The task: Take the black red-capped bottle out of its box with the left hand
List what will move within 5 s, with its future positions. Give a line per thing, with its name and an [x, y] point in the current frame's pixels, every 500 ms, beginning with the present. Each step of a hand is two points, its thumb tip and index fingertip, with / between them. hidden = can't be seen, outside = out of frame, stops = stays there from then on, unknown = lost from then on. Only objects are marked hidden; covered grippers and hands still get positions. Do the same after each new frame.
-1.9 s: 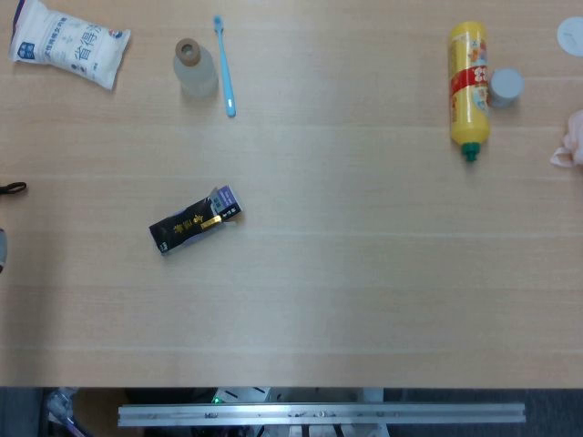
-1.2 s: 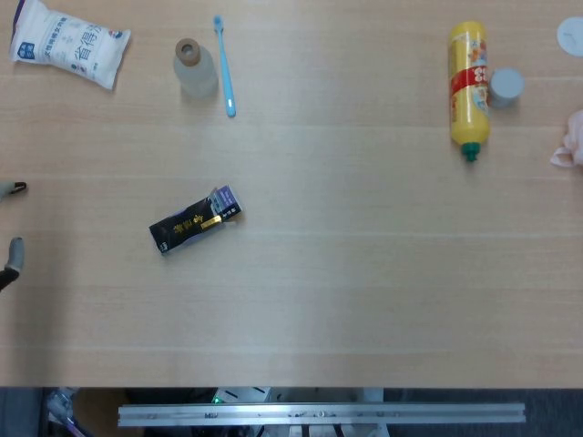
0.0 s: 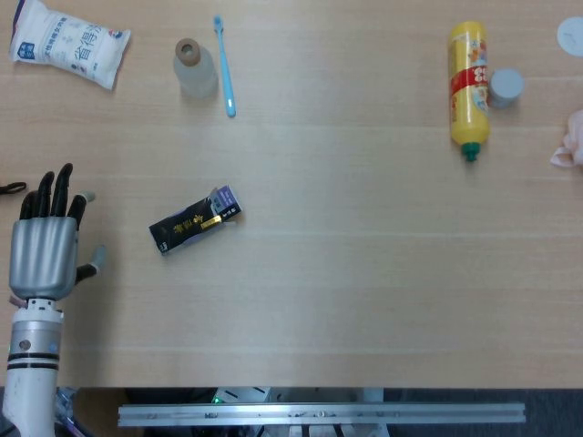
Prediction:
left five-fingered robot hand: [102, 248]/[92, 196] [131, 256]/[109, 208] [155, 263]/[132, 212] [171, 261]/[151, 208] [171, 255]/[150, 204] [164, 249]/[143, 198] [158, 244]/[139, 192] [154, 243]/[144, 192] [159, 244]/[151, 193] [158, 243]/[156, 193] [158, 242]/[159, 196]

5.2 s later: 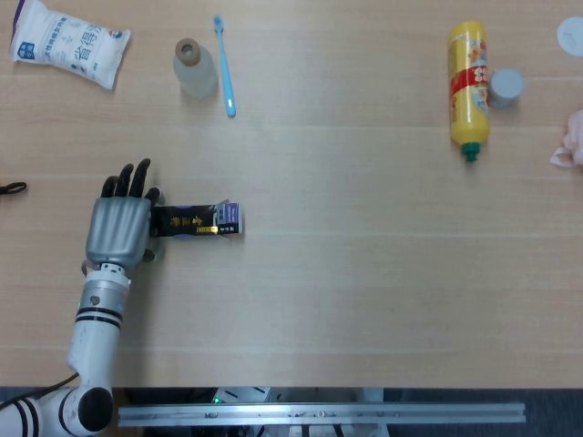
black carton with gold lettering: [196, 220] [196, 220] [195, 220] [194, 221] [193, 222] [184, 215] [168, 203] [150, 194] [127, 191] [121, 178] [128, 186]
black bottle with red cap: hidden hidden hidden hidden hidden hidden hidden hidden [142, 188] [160, 180] [159, 177]
left five-fingered robot hand: [159, 242]/[160, 198] [164, 240]/[163, 198] [164, 239]/[162, 201] [163, 239]/[161, 202] [162, 239]/[161, 202] [149, 233]/[152, 195] [134, 223]/[145, 185] [118, 213]/[131, 175] [105, 205]/[122, 172] [100, 192]/[118, 160] [99, 204]/[113, 166]

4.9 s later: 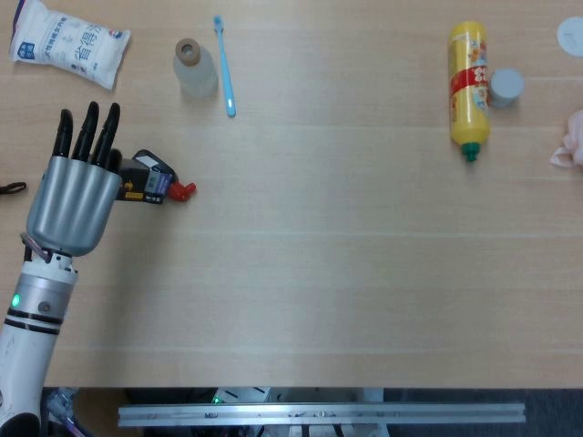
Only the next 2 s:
black carton with gold lettering: [126, 180] [139, 210] [143, 227] stops
left five-fingered robot hand: [98, 197]/[114, 160] [99, 231]/[108, 189] [100, 247]/[111, 159] [77, 203]/[75, 153] [42, 217]/[35, 169]

